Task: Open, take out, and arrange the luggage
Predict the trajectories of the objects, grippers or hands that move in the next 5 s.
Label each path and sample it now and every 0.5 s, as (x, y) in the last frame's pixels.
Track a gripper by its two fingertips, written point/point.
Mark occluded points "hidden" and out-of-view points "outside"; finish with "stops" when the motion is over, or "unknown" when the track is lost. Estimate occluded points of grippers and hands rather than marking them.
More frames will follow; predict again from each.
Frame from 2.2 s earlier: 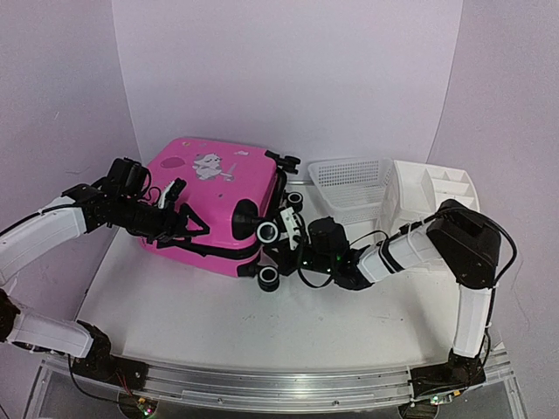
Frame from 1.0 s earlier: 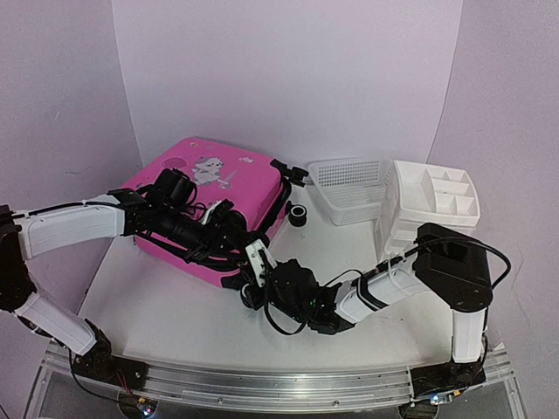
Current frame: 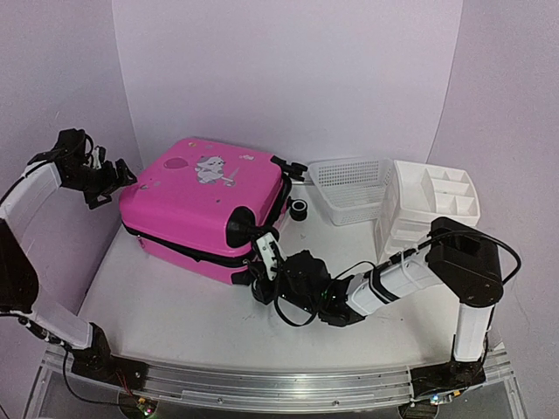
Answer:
robot's left gripper: (112, 197)/(136, 180) (123, 198)/(139, 184) (122, 199)/(140, 185) (139, 210)/(159, 198) (159, 242)/(179, 230) (162, 264)/(182, 254) (163, 262)/(184, 252) (164, 261)/(184, 250) (150, 240)/(170, 229) (149, 227)/(172, 218) (126, 225)/(154, 219)
robot's right gripper: (250, 266)/(250, 266) (241, 269)/(241, 269) (184, 273)/(202, 263) (262, 246)/(292, 221) (306, 203)/(333, 189) (298, 194)/(314, 175) (299, 195)/(311, 174) (299, 182)/(304, 174) (292, 187)/(296, 182) (255, 222)/(262, 217) (195, 274)/(208, 261)

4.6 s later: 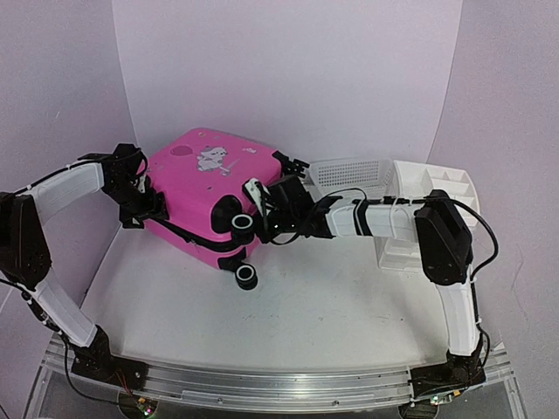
pink hard-shell suitcase: (204, 198) (206, 197) (206, 197) (206, 197) (206, 197) (203, 198) (201, 198) (201, 198) (201, 198) (199, 200) (193, 205)
robot's left gripper: (146, 225)/(169, 218) (130, 225)/(158, 216) (178, 241)/(209, 229) (190, 252)/(223, 238) (176, 244)/(209, 231) (159, 232)/(189, 220) (124, 206)/(156, 197) (152, 228)/(182, 216) (174, 251)/(209, 236) (175, 243)/(194, 236) (129, 249)/(148, 248)
robot's right gripper: (247, 228)/(254, 224) (202, 300)/(218, 279) (289, 204)/(317, 184) (285, 188)/(307, 171) (280, 183)/(292, 174) (278, 187)/(279, 186) (246, 270)/(252, 269) (275, 209)/(294, 207) (287, 218)/(308, 214) (292, 220)/(314, 214) (276, 199)/(297, 202)

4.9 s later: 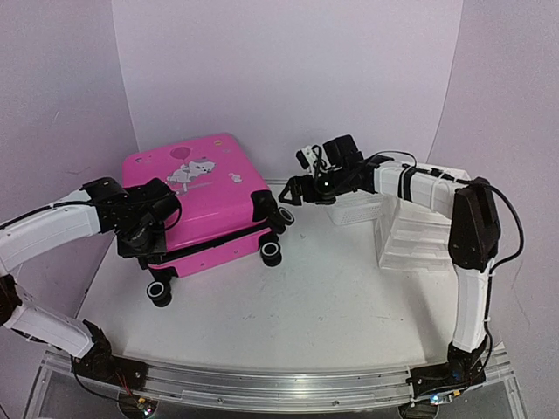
pink hard-shell suitcase: (194, 204) (183, 208) (175, 212) (172, 213) (172, 213) (172, 212) (165, 206) (157, 196) (157, 195) (159, 201) (156, 201)
robot's left gripper: (137, 249)/(156, 247) (102, 243)/(120, 246) (100, 224)/(137, 227) (177, 256)/(210, 255) (202, 264)/(238, 268) (205, 259)/(229, 264) (171, 194)/(197, 199) (105, 129)/(130, 139) (55, 112)/(79, 118) (46, 118)/(70, 123) (23, 141)/(48, 142)
robot's right gripper: (280, 199)/(304, 199) (249, 219)/(261, 227) (227, 249)/(235, 254) (254, 243)/(270, 251) (274, 249)/(294, 254) (255, 236)/(279, 243) (240, 223)/(265, 232) (231, 234)/(253, 233) (262, 230)/(264, 230) (282, 235)/(284, 235) (278, 232)/(279, 232)

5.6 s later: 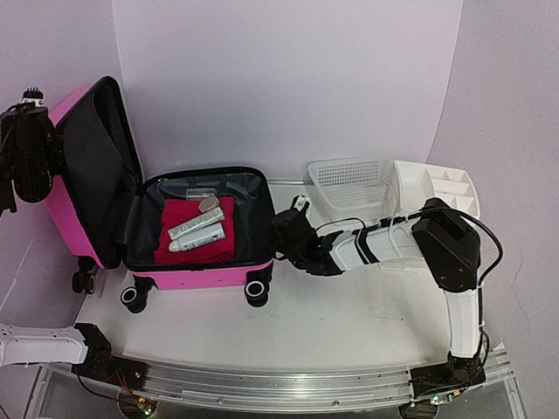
pink hard-shell suitcase: (152, 201) (136, 204) (133, 204) (133, 204) (135, 204) stops
white drawer organizer: (426, 216) (426, 216) (426, 216) (426, 216) (426, 216) (426, 216) (426, 216) (426, 216) (426, 216) (423, 219) (418, 224)
robot's left gripper: (4, 145)/(47, 146) (16, 118)/(57, 112) (109, 133)/(148, 139) (105, 154)/(141, 156) (142, 194)/(174, 194) (161, 210)/(191, 206) (168, 214)/(196, 210) (172, 211)/(199, 207) (191, 227)/(213, 224) (205, 236)/(226, 235) (208, 236)/(229, 233)
robot's right gripper: (273, 230)/(275, 231) (273, 230)/(275, 231) (273, 231)/(275, 232) (274, 231)/(276, 232) (275, 236)/(277, 237) (272, 247)/(275, 248) (255, 248)/(274, 252) (292, 228)/(329, 206) (398, 198)/(429, 185) (394, 204)/(412, 200) (396, 206)/(402, 206)

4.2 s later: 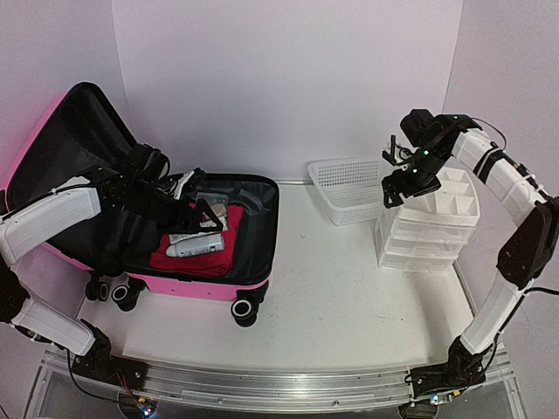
white drawer organizer: (426, 216) (421, 221) (415, 227) (410, 232) (407, 232) (405, 231) (394, 232) (370, 239) (363, 241) (364, 241) (369, 243)
robot's left gripper: (200, 229)/(221, 228) (205, 235)/(226, 232) (210, 238)/(231, 234) (215, 239)/(236, 236) (217, 240)/(238, 236) (234, 244)/(256, 242) (237, 247)/(259, 246) (253, 250)/(276, 250) (276, 247)/(298, 244) (295, 245)/(313, 234) (301, 255)/(323, 237)
robot's right gripper: (387, 205)/(414, 194) (399, 202)/(409, 201) (389, 208)/(393, 209) (367, 215)/(376, 216) (348, 195)/(386, 193) (447, 181)/(479, 194) (428, 205)/(451, 226) (385, 218)/(404, 245) (418, 198)/(451, 202) (404, 225)/(426, 223) (414, 231)/(419, 231)

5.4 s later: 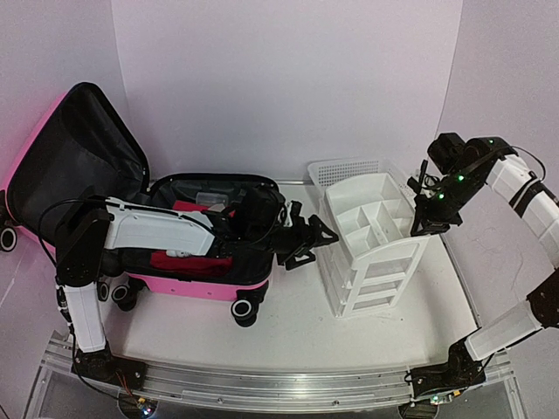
robot's left gripper: (315, 257)/(336, 239) (311, 254)/(338, 238) (300, 244)/(331, 239) (270, 240)/(303, 246) (301, 227)/(338, 230) (302, 242)/(334, 247) (277, 236)/(311, 246) (234, 213)/(265, 229) (183, 231)/(195, 258) (188, 232)/(194, 254) (192, 241)/(197, 261)
robot's right gripper: (413, 235)/(416, 235) (414, 235)/(417, 236) (416, 235)/(418, 235) (421, 236)/(424, 236) (423, 238)/(425, 238) (423, 237)/(426, 238) (424, 238)/(427, 239) (425, 240)/(428, 240) stops

